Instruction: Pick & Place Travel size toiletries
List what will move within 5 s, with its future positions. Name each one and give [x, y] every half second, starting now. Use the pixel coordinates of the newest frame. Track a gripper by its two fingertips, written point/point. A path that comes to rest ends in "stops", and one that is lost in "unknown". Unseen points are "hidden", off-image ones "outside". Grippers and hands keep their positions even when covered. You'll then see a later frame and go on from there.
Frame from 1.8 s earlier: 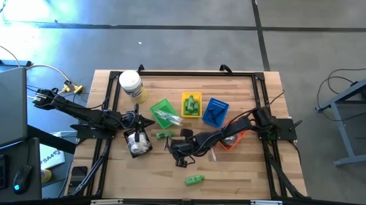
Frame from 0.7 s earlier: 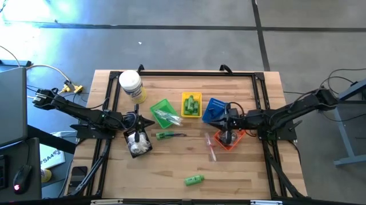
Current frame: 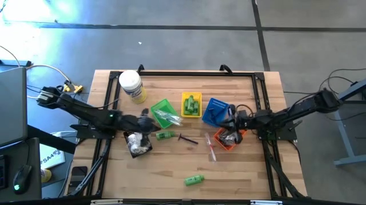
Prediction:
dark disposable razor: [188, 140] [188, 140] [188, 140] [188, 140] [191, 138] [199, 134] [204, 123] [207, 112] [211, 113] hidden hidden
robot's left gripper: [160, 129]/[160, 129] [183, 140]/[182, 144] [189, 134]/[187, 142] [188, 136]/[187, 142] [188, 139]/[188, 140] [197, 138]/[197, 139] [203, 124]/[203, 124] [203, 108]/[202, 109] [211, 108]/[211, 108] [217, 107]/[217, 107] [214, 112]/[214, 112]
robot's right gripper: [216, 125]/[216, 125] [220, 125]/[220, 125] [221, 128]/[221, 128] [221, 128]/[221, 128] [221, 128]/[221, 128] [221, 128]/[221, 128] [226, 128]/[226, 128] [230, 128]/[230, 128] stops

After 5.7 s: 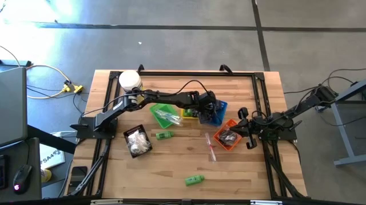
robot's left gripper: [215, 113]/[213, 114] [218, 111]/[214, 112] [208, 103]/[204, 104] [174, 108]/[174, 108] [160, 115]/[160, 115] [154, 110]/[154, 110] [153, 114]/[153, 114] [153, 113]/[153, 113] [152, 114]/[152, 114] stops
robot's right gripper: [230, 129]/[230, 129] [230, 129]/[230, 129] [230, 129]/[230, 129] [229, 127]/[229, 127] [229, 128]/[229, 128] [228, 127]/[228, 127] [224, 118]/[224, 118] stops

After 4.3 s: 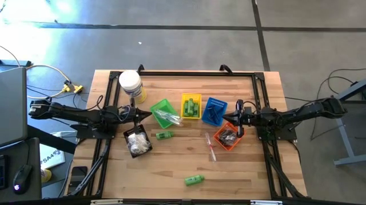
small green bottle: [165, 135] [165, 135] [165, 135] [165, 135] [165, 135] hidden hidden hidden [179, 136] [190, 104] [194, 103]
robot's left gripper: [152, 114]/[152, 114] [153, 114]/[153, 114] [157, 120]/[157, 121] [163, 130]/[164, 136] [163, 133]/[165, 140] [162, 134]/[163, 140] [162, 132]/[163, 139] [163, 134]/[164, 139] [172, 137]/[172, 141] [186, 107]/[187, 111] [187, 105]/[190, 107]

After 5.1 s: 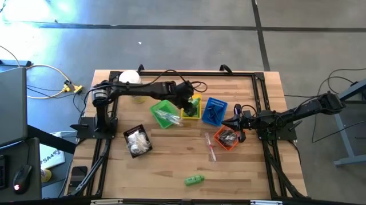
robot's left gripper: [189, 108]/[192, 110] [187, 106]/[190, 108] [185, 106]/[190, 108] [185, 106]/[190, 109] [182, 109]/[185, 115] [152, 110]/[152, 110] [149, 126]/[149, 126] stops
robot's right gripper: [221, 123]/[221, 123] [222, 123]/[222, 123] [222, 122]/[222, 122] [222, 123]/[222, 123] [222, 124]/[222, 123] [222, 124]/[222, 123] [222, 122]/[222, 122] [221, 122]/[221, 122] [216, 127]/[216, 127] [211, 160]/[211, 160] [207, 160]/[210, 154]

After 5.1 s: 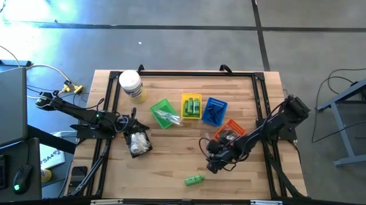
plastic-wrapped red and white toothbrush: [210, 147] [210, 147] [210, 147] [210, 147] [210, 147] [210, 147] [210, 147] [210, 147] hidden hidden [186, 143]
robot's right gripper: [207, 160]/[210, 154] [206, 156]/[208, 151] [211, 153]/[212, 151] [206, 154]/[211, 148] [204, 157]/[208, 151] [202, 158]/[204, 151] [205, 153]/[210, 147] [205, 153]/[210, 148] [198, 158]/[202, 152] [198, 150]/[198, 150] [192, 145]/[192, 145]

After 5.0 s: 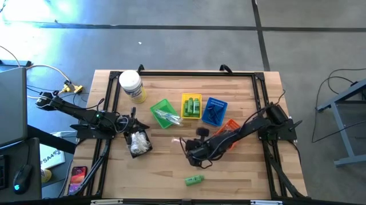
plastic-wrapped red and white toothbrush: [186, 143] [173, 117] [171, 114] stops
robot's right gripper: [192, 145]/[192, 145] [182, 121]/[182, 121] [175, 110]/[175, 110] [172, 110]/[172, 110] [172, 115]/[173, 112] [165, 113]/[166, 105] [170, 125]/[170, 125] [200, 125]/[200, 125] [211, 131]/[211, 131] [222, 126]/[222, 126] [222, 128]/[222, 128]

